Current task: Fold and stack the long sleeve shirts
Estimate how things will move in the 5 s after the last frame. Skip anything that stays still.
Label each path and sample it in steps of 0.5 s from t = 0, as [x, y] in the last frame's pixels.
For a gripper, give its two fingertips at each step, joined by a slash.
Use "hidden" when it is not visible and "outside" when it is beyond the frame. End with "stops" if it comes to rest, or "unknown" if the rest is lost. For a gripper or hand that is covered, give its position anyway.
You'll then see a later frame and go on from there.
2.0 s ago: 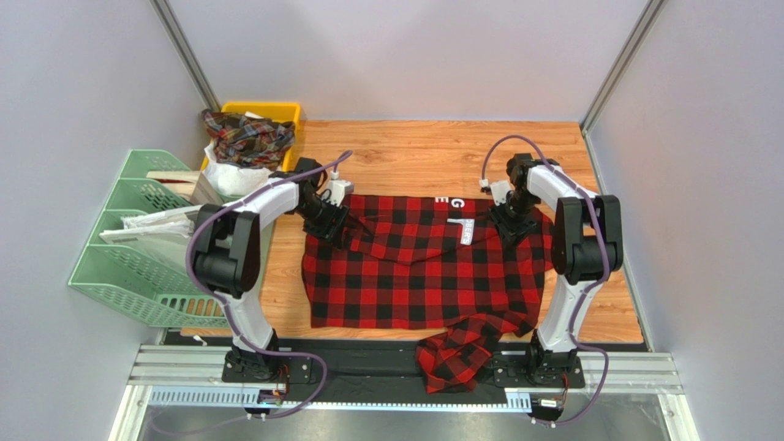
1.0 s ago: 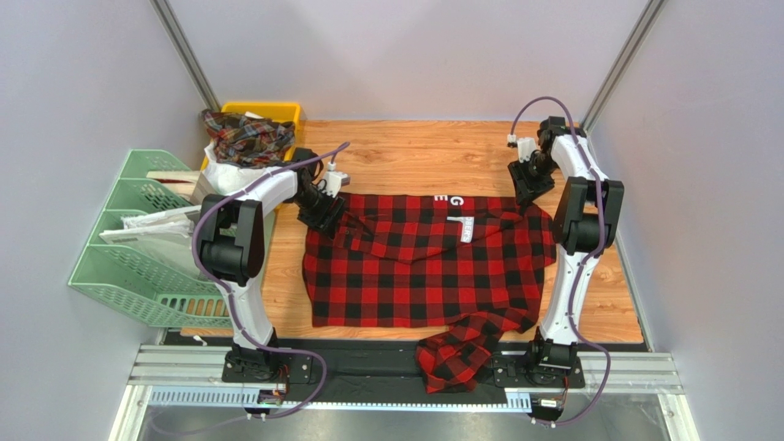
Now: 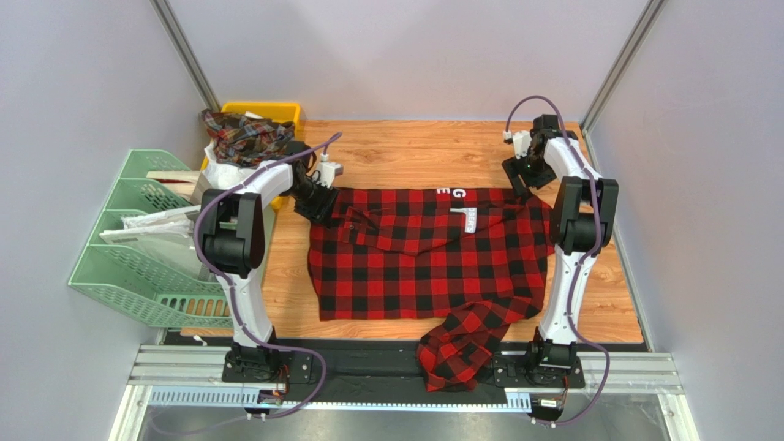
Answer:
red and black plaid shirt: [434, 263] [434, 263] [436, 250] [437, 240] [437, 240] [437, 240] [437, 240] [438, 239] [439, 244] [442, 238] [437, 227]
robot's left gripper: [317, 221]/[330, 227] [329, 228]/[341, 238] [323, 215]/[331, 220] [312, 195]/[325, 206] [326, 275]/[328, 292] [329, 269]/[329, 288] [328, 269]/[328, 285] [327, 271]/[327, 279] [322, 278]/[322, 278] [319, 251]/[319, 251] [321, 215]/[322, 220]
robot's right gripper: [519, 197]/[538, 189] [516, 228]/[535, 219] [512, 224]/[528, 218] [520, 220]/[534, 209] [514, 288]/[521, 275] [509, 284]/[515, 268] [517, 291]/[522, 271] [516, 284]/[518, 278] [518, 286]/[518, 286] [520, 259]/[520, 259] [509, 219]/[515, 208]

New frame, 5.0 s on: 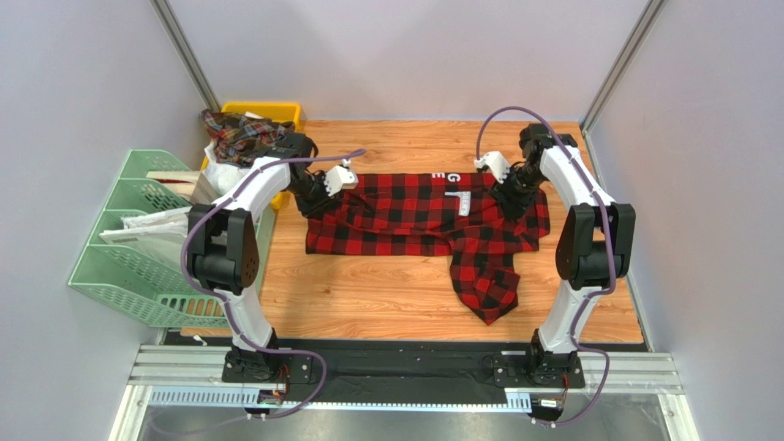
red and black plaid shirt: [436, 225] [436, 225] [436, 225] [436, 225] [436, 226] [430, 240] [430, 240] [430, 240] [429, 239] [428, 236] [425, 231]
robot's left gripper: [319, 213]/[321, 219] [323, 226]/[330, 239] [328, 235]/[336, 254] [328, 230]/[335, 241] [322, 241]/[324, 243] [314, 255]/[316, 258] [320, 245]/[326, 255] [333, 235]/[339, 252] [332, 238]/[338, 256] [334, 235]/[339, 253] [356, 221]/[363, 241]
robot's right gripper: [510, 220]/[516, 209] [521, 250]/[530, 243] [498, 302]/[508, 279] [497, 241]/[508, 229] [520, 250]/[525, 247] [522, 265]/[527, 263] [524, 279]/[532, 274] [504, 301]/[511, 285] [504, 301]/[512, 287] [501, 280]/[501, 280] [467, 258]/[467, 258]

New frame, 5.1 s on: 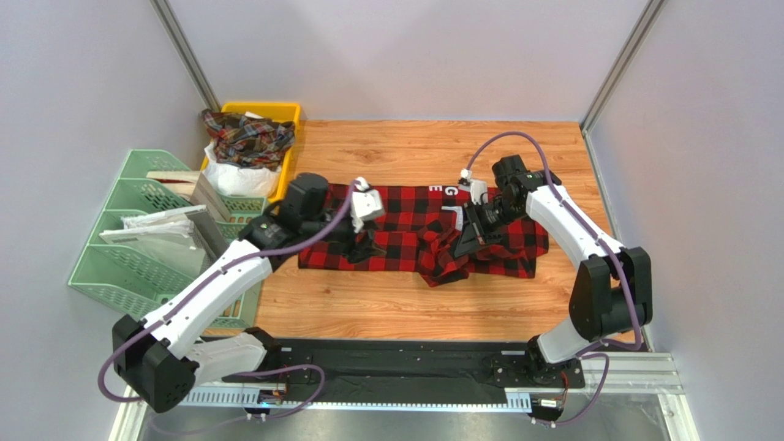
robot's left gripper: [380, 230]/[386, 252] [452, 261]/[453, 278] [449, 243]/[453, 259] [453, 250]/[453, 250] [446, 233]/[446, 233] [448, 239]/[448, 239] [446, 242]/[446, 242] [431, 264]/[431, 264] [425, 289]/[425, 289] [421, 296]/[421, 296] [413, 253]/[404, 281]
robot's right gripper: [457, 255]/[457, 255] [458, 248]/[458, 248] [456, 249]/[456, 249] [463, 236]/[479, 244] [484, 240]/[501, 216] [461, 238]/[474, 209] [462, 224]/[462, 224] [468, 261]/[478, 218] [446, 296]/[439, 251] [439, 290]/[435, 265] [451, 253]/[451, 253]

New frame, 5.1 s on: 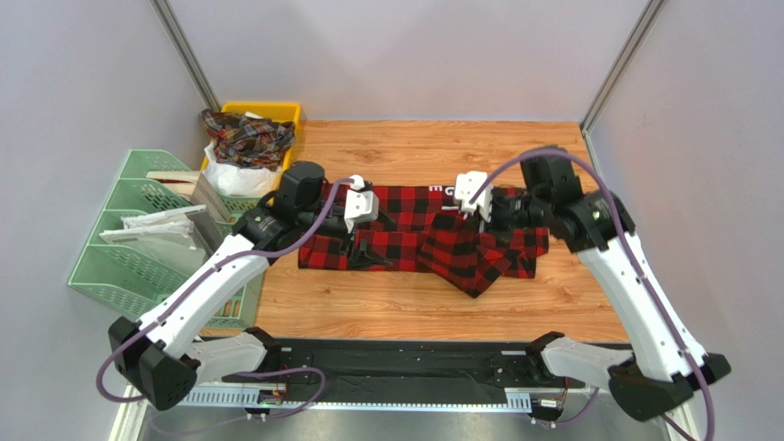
robot's left gripper: [395, 225]/[393, 262] [348, 198]/[368, 231] [338, 204]/[361, 231] [333, 202]/[360, 225] [323, 197]/[353, 210] [321, 197]/[348, 202] [319, 203]/[342, 198] [304, 202]/[327, 195] [300, 206]/[324, 200] [309, 194]/[329, 206] [332, 204]/[340, 217]
robot's right gripper: [465, 224]/[465, 224] [500, 135]/[500, 135] [502, 115]/[502, 115] [470, 104]/[470, 104] [451, 121]/[451, 121] [416, 186]/[416, 186] [394, 201]/[394, 201] [371, 192]/[371, 192] [347, 220]/[370, 202] [443, 218]/[456, 211] [488, 251]/[493, 249]

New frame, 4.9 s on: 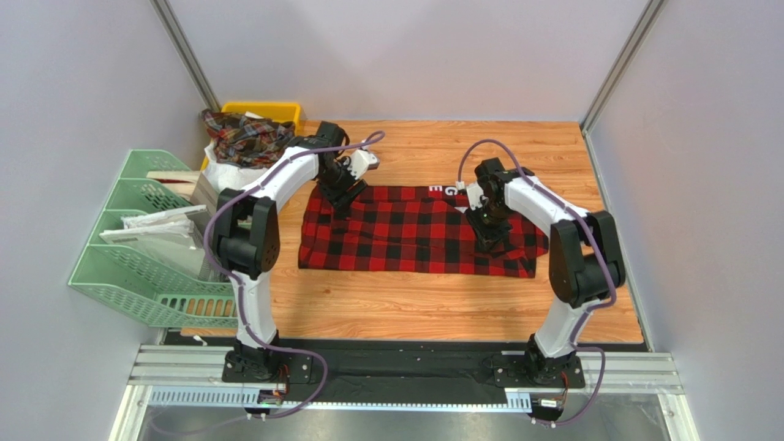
robot's left gripper: [336, 198]/[346, 211] [331, 255]/[336, 265] [353, 230]/[358, 244] [353, 249]/[357, 260] [390, 280]/[394, 289] [361, 189]/[373, 228] [360, 271]/[352, 308] [369, 297]/[355, 326] [378, 286]/[368, 308] [374, 300]/[374, 300] [366, 318]/[366, 318]
robot's right gripper: [484, 252]/[490, 249] [480, 196]/[485, 193] [475, 175]/[483, 171] [451, 218]/[456, 216] [443, 194]/[449, 191] [457, 138]/[488, 116] [457, 294]/[457, 255] [465, 328]/[456, 305] [450, 305]/[444, 292] [454, 303]/[454, 303] [457, 320]/[457, 320]

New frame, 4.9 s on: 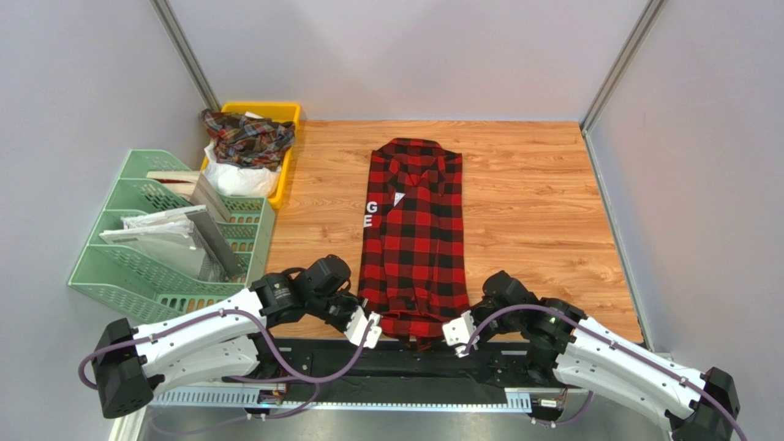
red and black plaid shirt: [414, 243] [414, 240] [415, 216] [415, 204] stops
robot's left gripper: [367, 316]/[367, 316] [366, 313]/[366, 313] [378, 236]/[378, 236] [382, 207]/[382, 207] [375, 167]/[380, 180] [365, 196]/[374, 205] [403, 248]/[412, 245] [385, 257]/[394, 250] [390, 267]/[399, 263] [395, 232]/[402, 230] [396, 213]/[405, 205]
robot's right gripper: [457, 321]/[457, 321] [458, 314]/[458, 314] [456, 245]/[456, 245] [447, 213]/[447, 213] [447, 195]/[459, 170] [441, 217]/[448, 215] [408, 240]/[417, 245] [418, 248]/[427, 259] [414, 261]/[423, 271] [415, 222]/[424, 229] [411, 206]/[418, 216]

